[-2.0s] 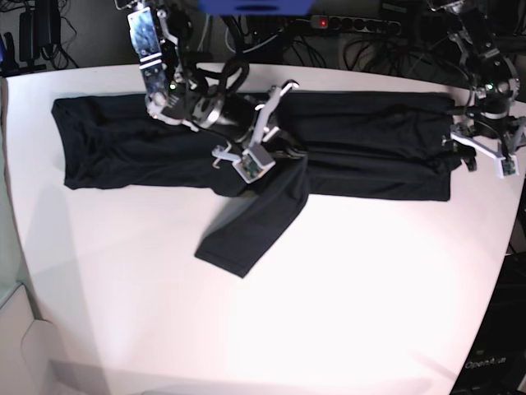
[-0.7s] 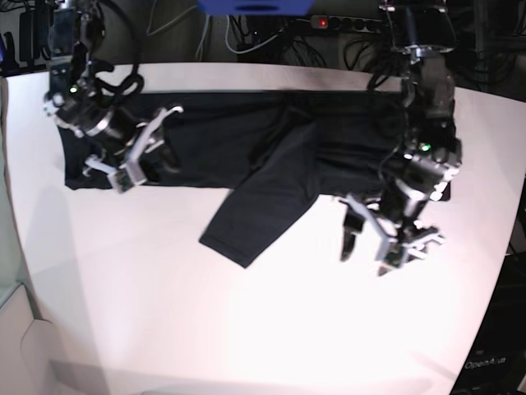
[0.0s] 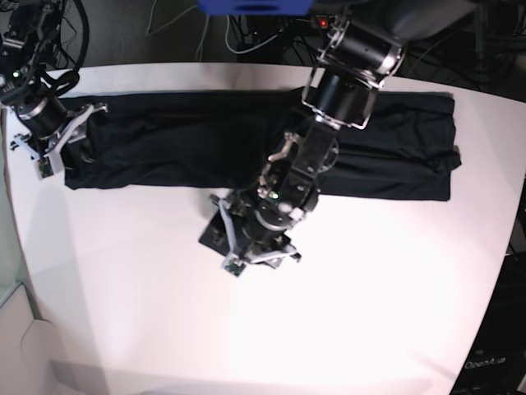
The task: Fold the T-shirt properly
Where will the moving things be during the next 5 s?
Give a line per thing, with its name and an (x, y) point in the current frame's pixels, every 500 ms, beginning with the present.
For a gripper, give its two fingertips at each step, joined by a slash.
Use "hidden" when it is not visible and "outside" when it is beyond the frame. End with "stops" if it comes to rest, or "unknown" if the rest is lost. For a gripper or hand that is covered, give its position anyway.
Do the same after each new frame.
robot's left gripper: (250, 258)/(224, 240) (221, 245)/(197, 227) (228, 245)/(204, 229) (229, 243)/(228, 243) (261, 260)/(260, 260) (368, 212)/(367, 212) (424, 171)/(423, 171) (440, 146)/(439, 146) (462, 154)/(461, 155) (456, 153)/(455, 153) (460, 153)/(452, 154)

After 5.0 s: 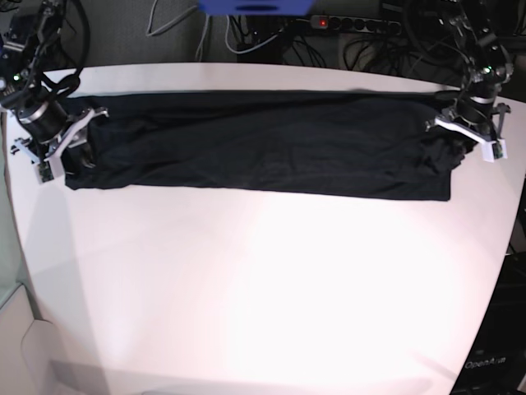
black T-shirt: (260, 144) (260, 144) (260, 144) (259, 145) (256, 144) (237, 143) (221, 145) (209, 145) (200, 146) stops
robot's left gripper: (460, 153)/(452, 154) (467, 145)/(436, 152) (459, 145)/(431, 153) (437, 156)/(433, 157) (430, 159)/(426, 160) (385, 184)/(381, 183) (295, 183)/(291, 181) (239, 177)/(235, 175) (203, 181)/(199, 179) (210, 178)/(206, 175) (207, 165)/(184, 145)
robot's right gripper: (98, 164)/(80, 171) (123, 159)/(106, 167) (118, 161)/(101, 168) stops

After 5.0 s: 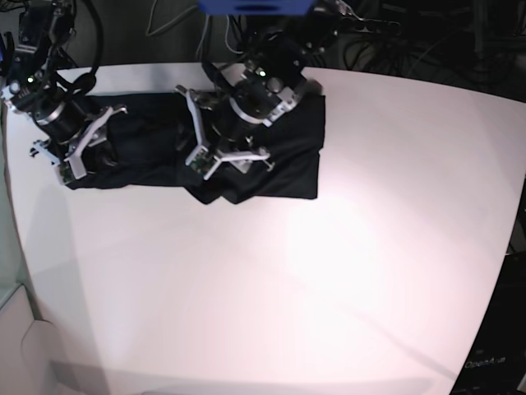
black T-shirt: (200, 146) (200, 146) (200, 146) (200, 146) (202, 149) (209, 156) (212, 158) (212, 158) (209, 159) (227, 159) (244, 160)
robot's left gripper: (207, 165)/(184, 145) (242, 183)/(242, 183) (198, 138)/(198, 138) (232, 165)/(232, 165) (269, 154)/(269, 154) (295, 164)/(294, 164) (295, 164)/(295, 164) (301, 171)/(301, 171) (332, 176)/(332, 176) (337, 171)/(337, 171) (336, 171)/(335, 171)
robot's right gripper: (119, 162)/(102, 170) (123, 162)/(106, 169) (122, 161)/(105, 168) (122, 162)/(105, 169) (80, 171)/(59, 176) (91, 159)/(70, 159) (112, 164)/(96, 163) (106, 163)/(104, 163) (93, 173)/(92, 174) (121, 179)/(119, 179) (225, 187)/(223, 188)

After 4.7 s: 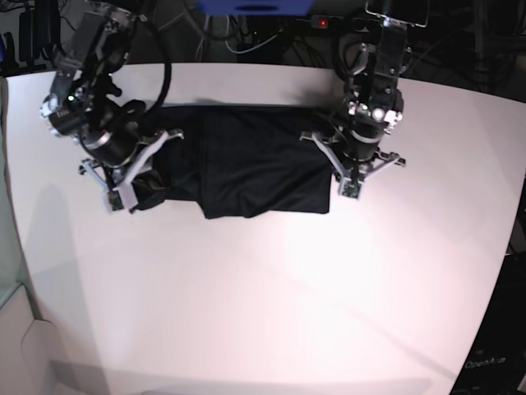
black T-shirt: (234, 160) (251, 160) (263, 160) (270, 160) (275, 160) stops
robot's left gripper: (336, 171)/(335, 171) (336, 172)/(335, 172) (335, 168)/(335, 168) (336, 170)/(335, 170) (358, 173)/(358, 173) (388, 172)/(388, 172) (401, 164)/(401, 164) (400, 166)/(400, 166) (421, 153)/(421, 153) (434, 150)/(434, 150) (434, 154)/(433, 154)
robot's right gripper: (166, 185)/(164, 186) (246, 185)/(244, 186) (289, 176)/(287, 177) (312, 194)/(310, 195) (334, 177)/(332, 178) (334, 178)/(332, 179) (334, 182)/(332, 183) (360, 162)/(345, 175) (346, 192)/(331, 207) (289, 181)/(288, 182) (313, 190)/(311, 191)

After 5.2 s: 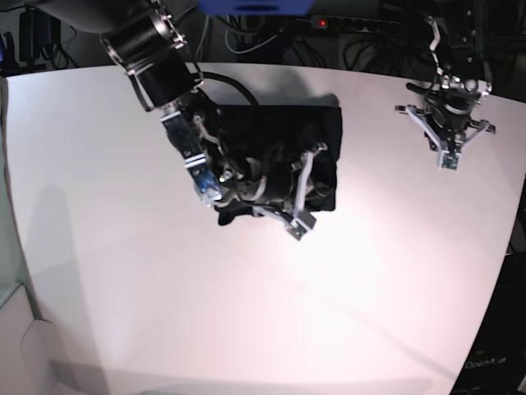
robot's left gripper: (433, 148)/(433, 148) (435, 143)/(435, 143) (434, 143)/(434, 143) (434, 143)/(434, 143) (429, 146)/(428, 146) (427, 148)/(427, 148) (428, 144)/(428, 144) (426, 143)/(426, 143) (404, 159)/(404, 159) (383, 203)/(383, 203) (312, 192)/(312, 192)
robot's right gripper: (329, 188)/(328, 189) (347, 197)/(345, 198) (363, 185)/(362, 186) (334, 189)/(333, 190) (291, 203)/(290, 204) (286, 151)/(285, 153) (321, 106)/(320, 107) (335, 137)/(333, 138) (247, 187)/(245, 189) (219, 200)/(218, 201) (201, 200)/(200, 201)

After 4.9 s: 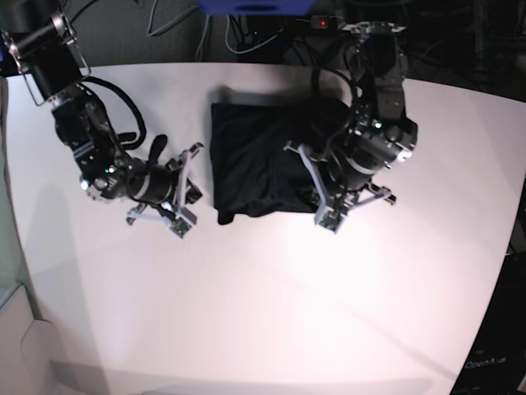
black T-shirt: (278, 157) (278, 157) (278, 158) (278, 159) (277, 159) (269, 160) (254, 155) (257, 148) (265, 141) (268, 140) (270, 141)
robot's left gripper: (315, 199)/(315, 199) (302, 192)/(302, 191) (323, 236)/(323, 236) (362, 170)/(362, 170) (343, 123)/(343, 123) (327, 149)/(327, 148) (352, 213)/(352, 213) (390, 148)/(390, 148) (325, 166)/(324, 166) (324, 186)/(324, 186) (317, 204)/(317, 204)
robot's right gripper: (202, 196)/(200, 197) (201, 189)/(200, 190) (197, 167)/(196, 168) (185, 201)/(184, 202) (209, 237)/(208, 238) (222, 203)/(221, 204) (185, 169)/(184, 170) (186, 146)/(185, 147) (213, 114)/(212, 115) (226, 96)/(224, 97) (228, 96)/(227, 97)

